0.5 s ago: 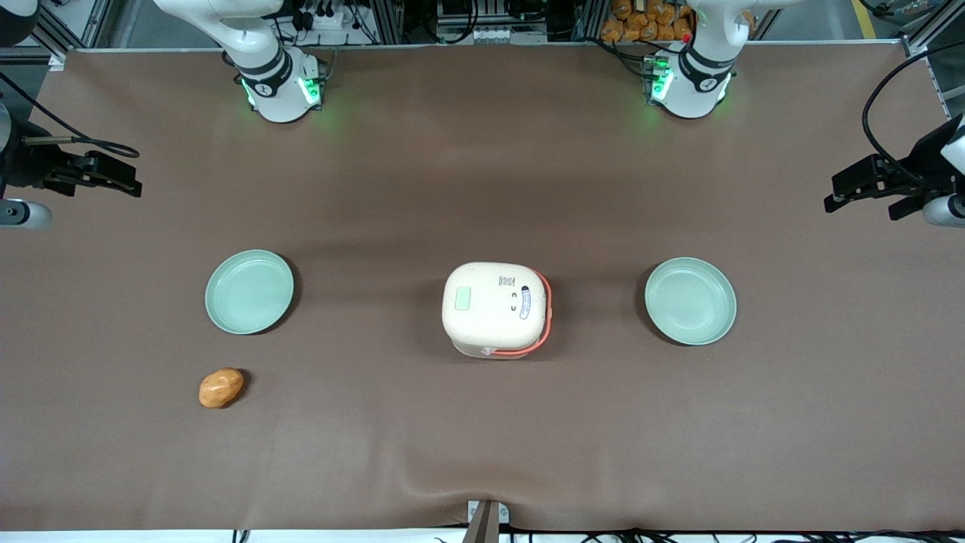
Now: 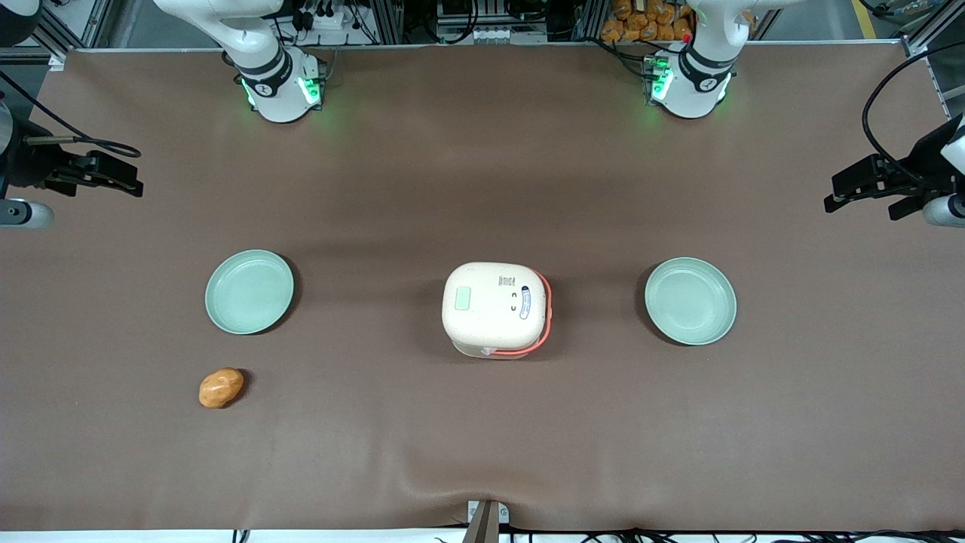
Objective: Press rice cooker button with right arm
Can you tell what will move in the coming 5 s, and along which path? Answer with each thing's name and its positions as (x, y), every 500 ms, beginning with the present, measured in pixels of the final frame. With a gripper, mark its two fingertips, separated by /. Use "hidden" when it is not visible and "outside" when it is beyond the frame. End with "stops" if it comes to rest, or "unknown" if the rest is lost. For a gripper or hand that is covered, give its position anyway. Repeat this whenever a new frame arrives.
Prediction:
gripper: (79, 190)/(140, 190) (91, 190)/(152, 189) (161, 196)/(222, 187) (277, 220)/(331, 210) (366, 236)/(392, 232) (411, 269)/(420, 268) (445, 293)/(450, 293) (451, 300)/(455, 299) (457, 299)/(461, 298) stops

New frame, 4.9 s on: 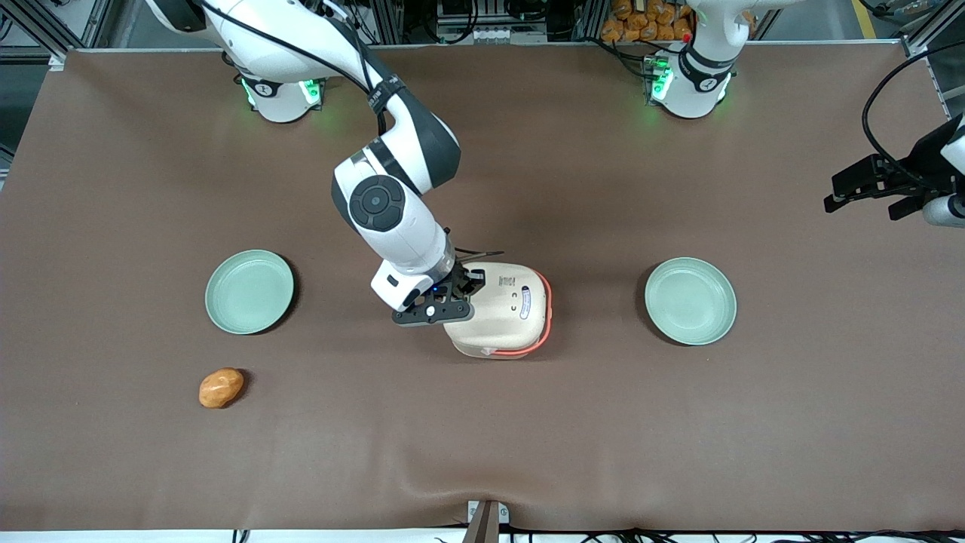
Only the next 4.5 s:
gripper: (461, 299)/(465, 299) (461, 299)/(465, 299) (471, 290)/(478, 289) (449, 277)/(475, 273) (383, 253)/(436, 248) (261, 223)/(317, 222) (84, 201)/(146, 200) (61, 203)/(124, 205) (63, 209)/(124, 210) (59, 187)/(121, 190)

